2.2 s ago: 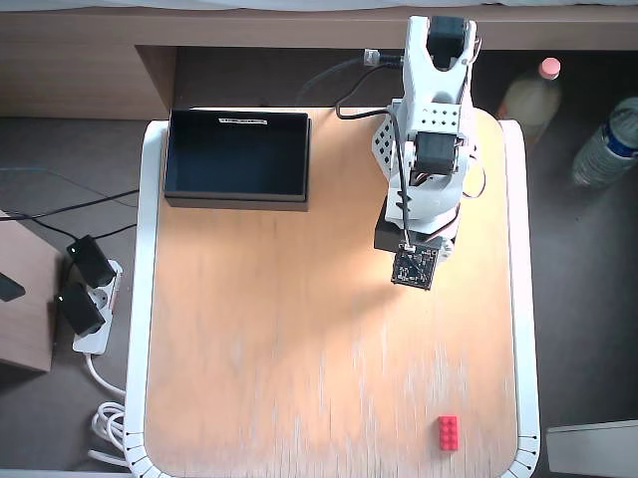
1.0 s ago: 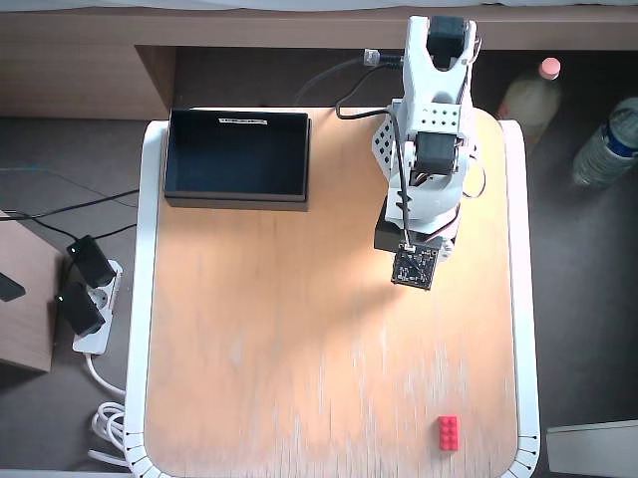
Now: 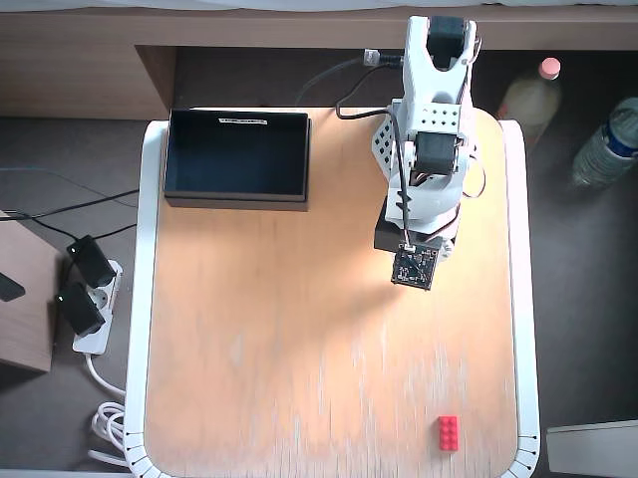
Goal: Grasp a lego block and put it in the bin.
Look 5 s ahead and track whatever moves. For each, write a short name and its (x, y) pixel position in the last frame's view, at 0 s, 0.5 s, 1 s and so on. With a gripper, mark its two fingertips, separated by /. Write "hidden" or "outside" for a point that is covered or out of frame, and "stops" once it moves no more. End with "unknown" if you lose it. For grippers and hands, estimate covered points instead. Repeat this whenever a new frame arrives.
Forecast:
gripper: (419, 359)/(418, 358) (417, 358)/(417, 358) (409, 368)/(409, 367) (407, 406)/(407, 406) (401, 466)/(400, 465) outside outside outside outside outside outside

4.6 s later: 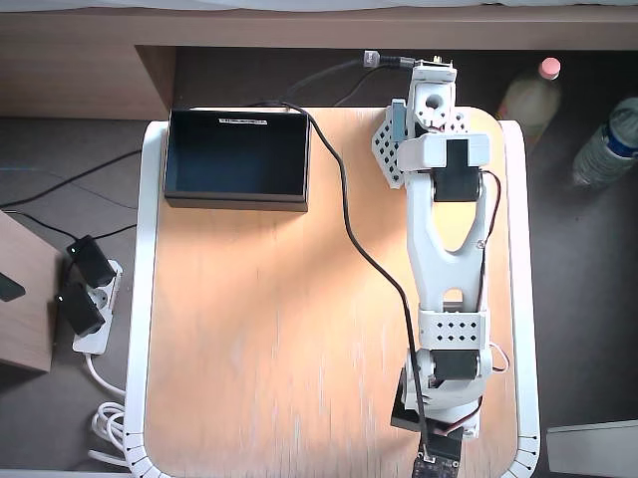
gripper: outside outside outside outside outside outside outside (303, 416)/(302, 413) (138, 207)/(142, 208) (103, 96)/(109, 100) (97, 87)/(102, 91)

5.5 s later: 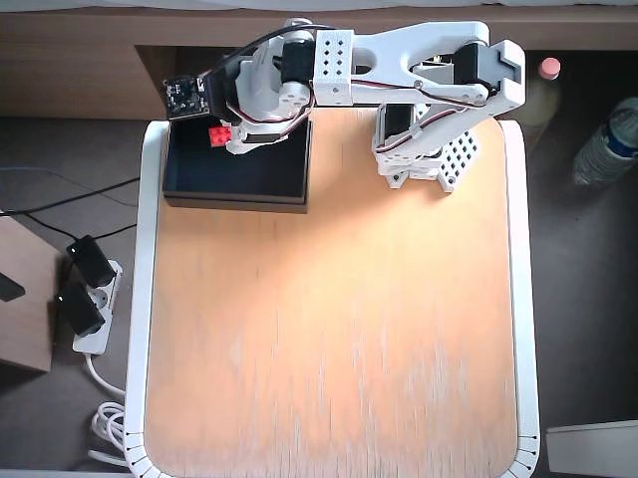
red lego block: (226, 135) (246, 155) (253, 163) stops
gripper: (97, 93)/(102, 97) (99, 104)/(109, 112) (123, 149)/(126, 153) (210, 212)/(209, 212) (291, 289)/(291, 290) (358, 346)/(357, 346) (406, 362)/(406, 362) (439, 363)/(439, 363) (445, 359)/(444, 359) stops

